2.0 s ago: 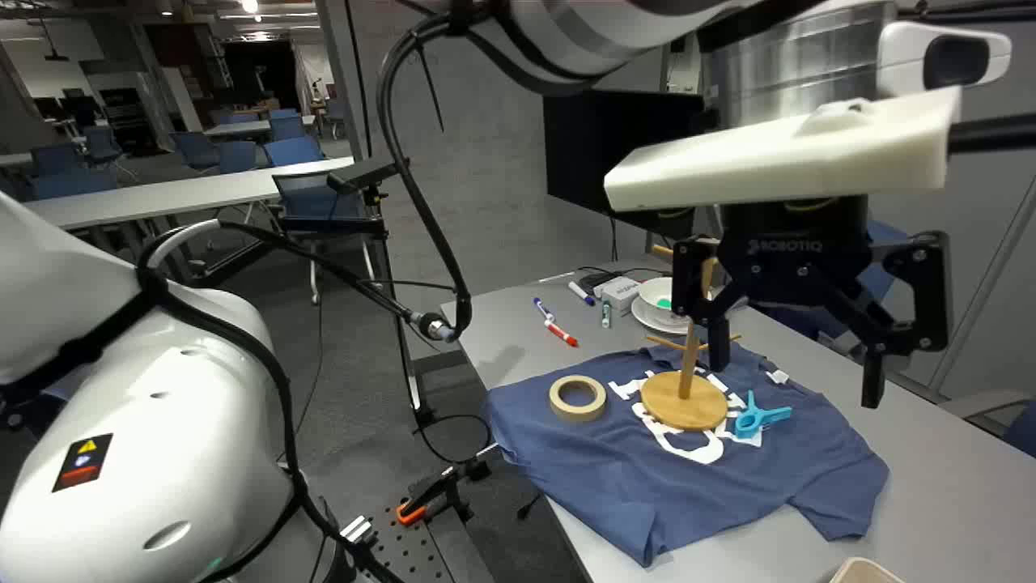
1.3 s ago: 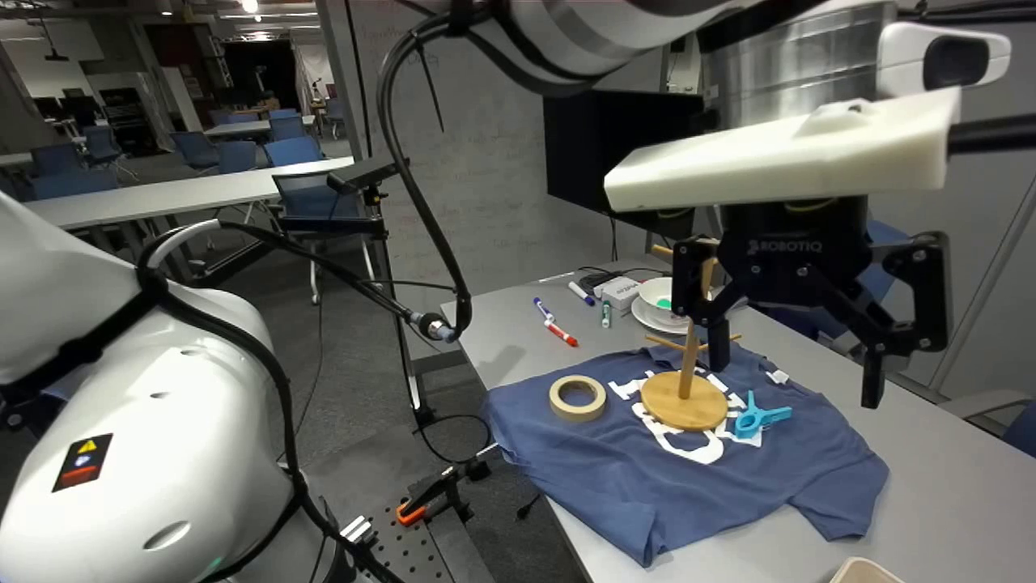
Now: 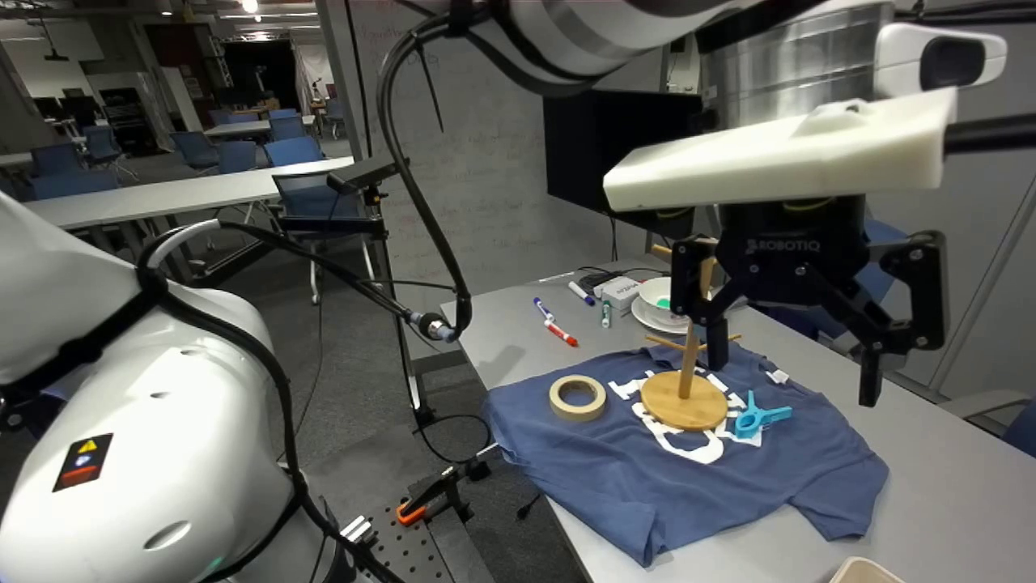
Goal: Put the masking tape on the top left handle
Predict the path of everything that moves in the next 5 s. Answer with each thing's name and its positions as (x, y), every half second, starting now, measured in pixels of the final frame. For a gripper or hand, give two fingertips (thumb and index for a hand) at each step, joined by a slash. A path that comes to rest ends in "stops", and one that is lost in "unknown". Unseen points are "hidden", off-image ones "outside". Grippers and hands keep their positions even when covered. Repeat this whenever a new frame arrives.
gripper: (862, 400)/(723, 369) (781, 370)/(674, 348) (695, 341)/(617, 323) (653, 331)/(594, 311) (651, 332)/(594, 312) (615, 354)/(574, 329) (595, 359)/(568, 330) (605, 362)/(583, 331) (604, 367)/(584, 336) (583, 391)/(567, 361) (591, 406)/(575, 376)

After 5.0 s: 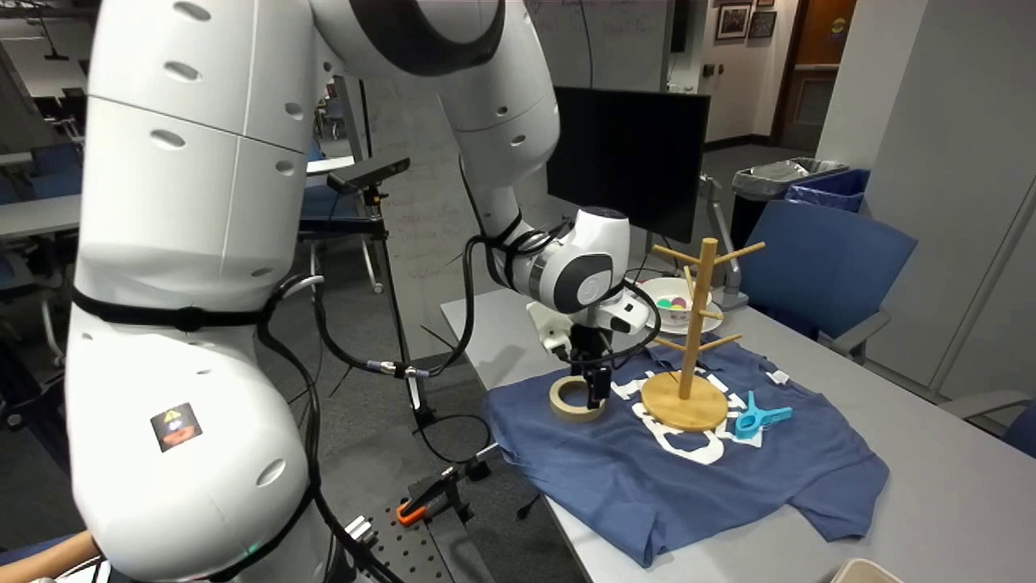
beige masking tape roll: (578, 397) (578, 397) (578, 397) (578, 398) (578, 398) (578, 398) (576, 399) (573, 400) (577, 407) (589, 421) (600, 424)
operator's hand: outside outside outside (87, 494)/(107, 499) (79, 487)/(100, 492) (81, 485)/(100, 490) (67, 473)/(88, 482) (43, 454)/(67, 469) outside outside outside
gripper: (591, 406)/(575, 376) (598, 424)/(582, 393) (600, 429)/(584, 398) (590, 439)/(574, 409) (588, 437)/(572, 408) (589, 432)/(575, 407) (583, 423)/(577, 414) (583, 421)/(579, 414) (577, 420)/(573, 413) (590, 441)/(586, 433) (607, 460)/(604, 451)

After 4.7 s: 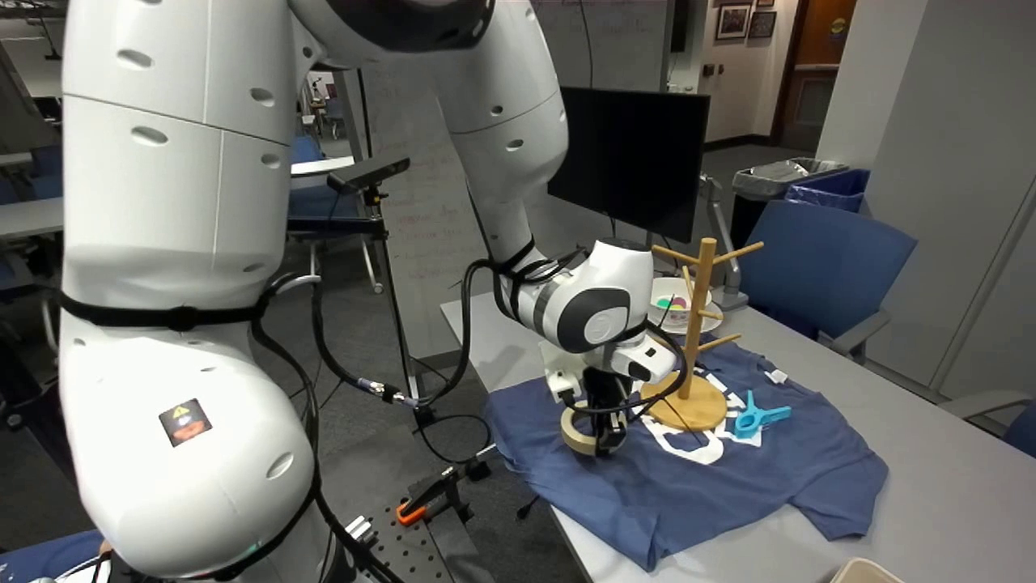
beige masking tape roll: (594, 428) (605, 421) (617, 382) (630, 337) (633, 319) (635, 304) (643, 285) (637, 250) (632, 222) (636, 237) (642, 248)
operator's hand: outside outside outside outside outside (11, 450)/(22, 478) (24, 431)/(36, 439) outside outside outside outside
gripper: (600, 454)/(597, 445) (611, 453)/(608, 443) (625, 413)/(622, 402) (638, 367)/(635, 357) (642, 344)/(640, 333) (641, 339)/(638, 328) (649, 321)/(646, 310) (645, 278)/(641, 268) (645, 250)/(640, 241) (648, 266)/(643, 257) (654, 276)/(650, 267)

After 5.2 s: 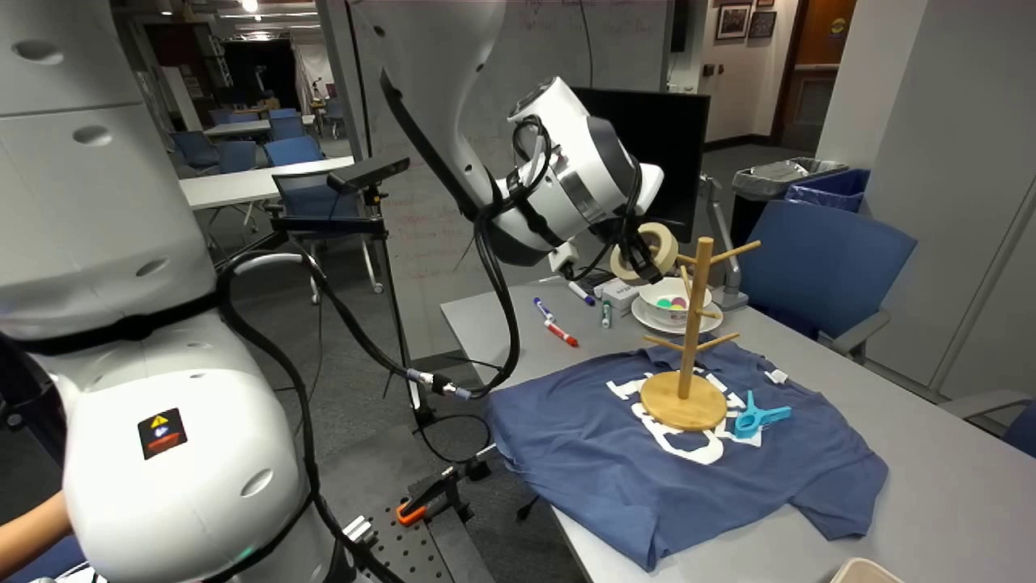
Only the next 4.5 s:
beige masking tape roll: (644, 253) (655, 260) (682, 275) stops
gripper: (656, 280)/(652, 272) (666, 286)/(662, 278) (670, 295)/(660, 274) (667, 301)/(650, 267) (641, 299)/(622, 266) (637, 261)/(613, 230) (631, 246)/(607, 215) stops

